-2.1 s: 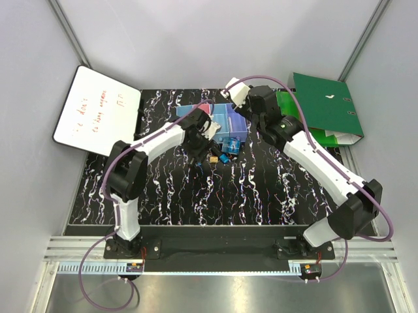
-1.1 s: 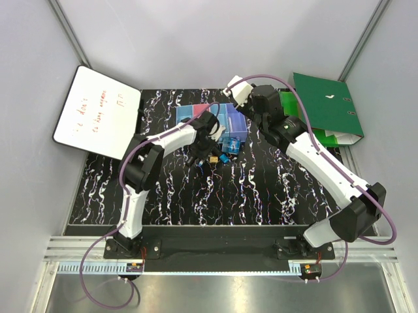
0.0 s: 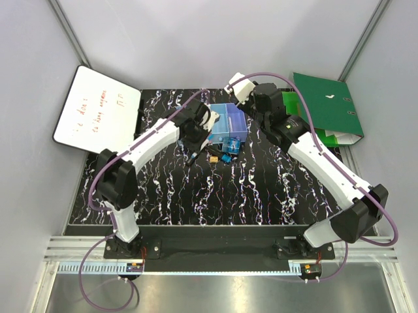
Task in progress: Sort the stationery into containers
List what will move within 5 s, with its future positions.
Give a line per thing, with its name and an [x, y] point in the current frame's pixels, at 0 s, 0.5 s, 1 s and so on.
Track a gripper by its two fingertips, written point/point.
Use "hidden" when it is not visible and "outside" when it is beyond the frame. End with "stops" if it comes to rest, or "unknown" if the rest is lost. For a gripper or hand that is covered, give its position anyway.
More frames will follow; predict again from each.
white marker with blue cap: [202, 145] [213, 120] [219, 115] [225, 113] [235, 112] [237, 112] [238, 114] [238, 117] [238, 120] [238, 122] hidden
robot's left gripper: [198, 152]/[198, 152] [210, 124]/[210, 124] [214, 125]/[215, 125] [222, 116]/[223, 116] [232, 120]/[232, 120] [235, 116]/[236, 116] [235, 122]/[235, 122] [233, 123]/[237, 123] [230, 122]/[237, 124] [201, 127]/[212, 136] [188, 139]/[198, 148]
robot's right gripper: [251, 103]/[259, 95] [252, 103]/[260, 95] [260, 113]/[269, 107] [267, 115]/[278, 109] [270, 116]/[282, 111] [271, 116]/[283, 111] [272, 117]/[284, 111] [272, 116]/[283, 111] [269, 118]/[283, 111] [254, 136]/[265, 122] [241, 149]/[245, 131]

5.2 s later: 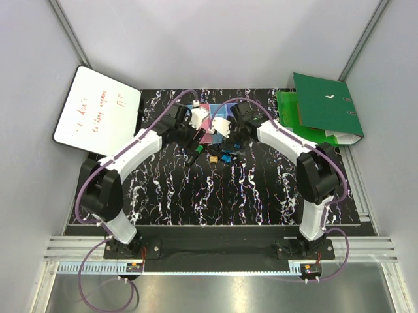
robot's left gripper: [186, 138]/[197, 147] [173, 131]/[184, 139] [167, 131]/[179, 139] [167, 132]/[178, 140] [166, 132]/[178, 140] [165, 135]/[177, 143] [172, 135]/[183, 143] [204, 115]/[210, 121] [218, 121]/[218, 122] [223, 125]/[221, 126] [228, 128]/[227, 129]
robot's right gripper: [236, 151]/[239, 134] [231, 157]/[233, 139] [231, 155]/[234, 138] [236, 156]/[239, 141] [234, 155]/[237, 142] [233, 158]/[237, 145] [234, 145]/[242, 131] [236, 140]/[243, 125] stops

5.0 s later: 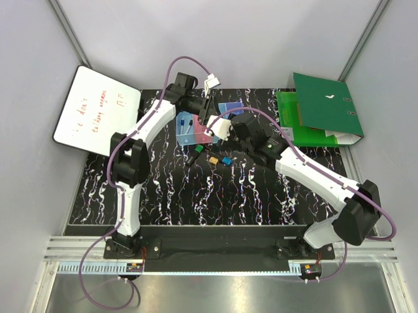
four-compartment pastel organizer: [211, 123] [211, 123] [211, 123] [211, 123] [210, 123] [206, 123] [205, 127] [207, 136] [207, 147] [209, 152] [211, 150]
blue jar with patterned lid: hidden hidden hidden [211, 123] [206, 119] [198, 122] [198, 127] [199, 138] [198, 147] [199, 149] [202, 141]
small orange eraser: [213, 160] [213, 160] [213, 160] [213, 160] [213, 160] [213, 160] [213, 161] [214, 163] [213, 173] [212, 179] [212, 179]
black highlighter with green cap: [194, 156] [194, 156] [194, 156] [194, 156] [194, 156] [194, 156] [194, 157] [193, 161] [193, 169] [193, 174] [193, 174]
black highlighter with blue cap: [220, 157] [220, 157] [220, 157] [220, 157] [220, 157] [220, 157] [220, 157] [221, 158] [221, 168] [222, 174] [223, 175]
robot's left gripper: [228, 128]/[226, 129] [229, 128]/[228, 129] [230, 131]/[229, 132] [214, 123]/[218, 124] [195, 114]/[205, 120] [190, 115]/[200, 124] [194, 125]/[202, 134] [195, 134]/[203, 144] [194, 148]/[201, 159] [197, 144]/[204, 155] [199, 136]/[207, 146]
robot's right gripper: [235, 140]/[242, 124] [234, 139]/[241, 123] [232, 141]/[241, 120] [234, 134]/[247, 112] [238, 133]/[251, 112] [241, 135]/[254, 115] stops

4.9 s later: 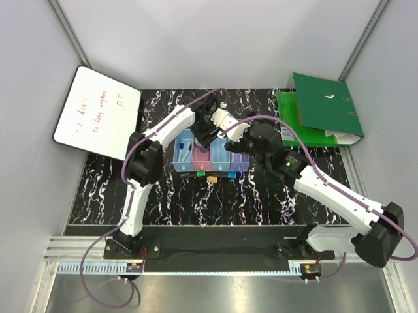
four-compartment pastel organizer: [211, 151] [211, 147] [210, 141] [209, 136] stops
blue jar with patterned lid: [202, 143] [202, 137] [202, 132] [200, 128] [200, 128] [200, 128] [200, 127] hidden [200, 127] stops
robot's left gripper: [199, 137]/[206, 147] [200, 131]/[208, 142] [196, 124]/[205, 134] [195, 123]/[204, 132] [194, 122]/[205, 132] [193, 118]/[205, 129] [192, 115]/[204, 125] [194, 146]/[202, 159] [202, 170]/[208, 183] [207, 174]/[212, 187] [210, 177]/[214, 189]

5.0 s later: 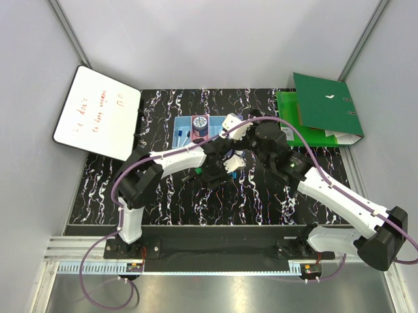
robot's left gripper: [210, 177]/[214, 189] [211, 178]/[215, 190] [215, 181]/[216, 183] [214, 179]/[216, 185] [215, 179]/[217, 186] [217, 178]/[219, 188] [218, 178]/[219, 189] [219, 179]/[219, 187] [219, 181]/[219, 185] [211, 165]/[212, 169] [201, 135]/[204, 138]
robot's right gripper: [243, 131]/[258, 110] [243, 130]/[258, 110] [244, 128]/[259, 108] [243, 128]/[259, 108] [243, 128]/[259, 107] [243, 127]/[259, 107] [243, 127]/[259, 107] [243, 127]/[258, 106] [243, 126]/[258, 106] [247, 119]/[264, 100] [249, 117]/[267, 99]

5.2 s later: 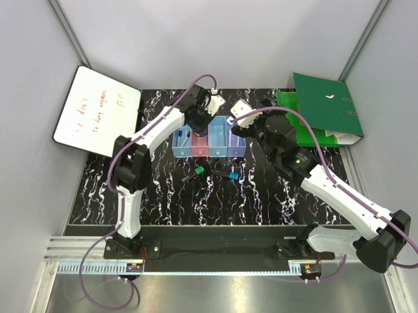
black highlighter with green cap: [193, 174] [193, 174] [193, 174] [193, 174] [193, 174] [193, 175] [194, 177] [194, 176] [195, 156] [193, 131] [192, 120]
robot's left gripper: [201, 129]/[203, 131] [199, 134]/[202, 136] [199, 135]/[203, 139] [200, 131]/[205, 135] [184, 166]/[189, 173] [188, 172]/[195, 180] [189, 174]/[196, 181] [191, 175]/[195, 178] [196, 161]/[200, 164] [186, 128]/[191, 131] [188, 114]/[193, 116]
robot's right gripper: [249, 117]/[267, 99] [250, 117]/[268, 98] [250, 117]/[268, 98] [250, 116]/[268, 98] [250, 114]/[268, 96] [249, 114]/[268, 95] [244, 139]/[258, 118] [245, 169]/[253, 148] [245, 177]/[254, 156] [241, 184]/[246, 163] [230, 180]/[232, 160]

